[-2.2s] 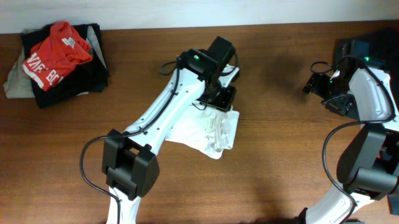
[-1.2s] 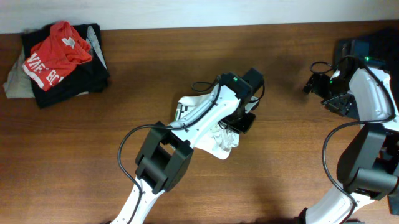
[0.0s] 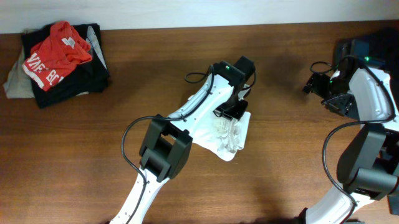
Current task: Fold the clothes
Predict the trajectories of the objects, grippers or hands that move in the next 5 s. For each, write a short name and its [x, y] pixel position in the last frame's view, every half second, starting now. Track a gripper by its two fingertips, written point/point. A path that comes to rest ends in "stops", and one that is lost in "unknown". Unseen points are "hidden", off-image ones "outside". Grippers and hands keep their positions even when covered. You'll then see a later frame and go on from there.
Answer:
white t-shirt: [219, 125] [221, 123] [221, 123] [230, 126] [194, 87] [142, 60] [89, 40] [59, 41] [54, 48] stops
robot's left gripper: [231, 118]/[231, 118] [221, 98]/[238, 105] [160, 94]/[182, 92] [203, 113]/[218, 113] [184, 86]/[184, 86] [113, 49]/[114, 49] [57, 30]/[57, 30] [38, 52]/[39, 51] [15, 64]/[42, 50] [66, 45]/[66, 45] [33, 15]/[60, 6]

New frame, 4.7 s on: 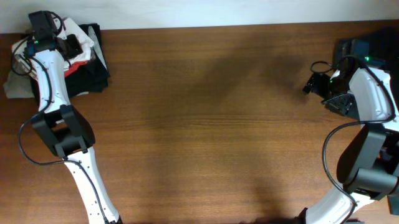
robot's left gripper: [74, 48]/[74, 48] [30, 3]/outside [46, 22]/[77, 11] [46, 22]/[77, 11] [46, 22]/[77, 11] [46, 22]/[77, 11] [46, 22]/[77, 11] [46, 22]/[77, 11] [93, 72]/[123, 64] [127, 123]/[158, 131] [107, 141]/[140, 143]
robot's right gripper: [306, 93]/[330, 109] [295, 101]/[318, 118] [296, 92]/[327, 101] [297, 99]/[330, 107] [280, 133]/[312, 127] [285, 130]/[314, 128] [281, 135]/[309, 135] [278, 136]/[306, 138] stops

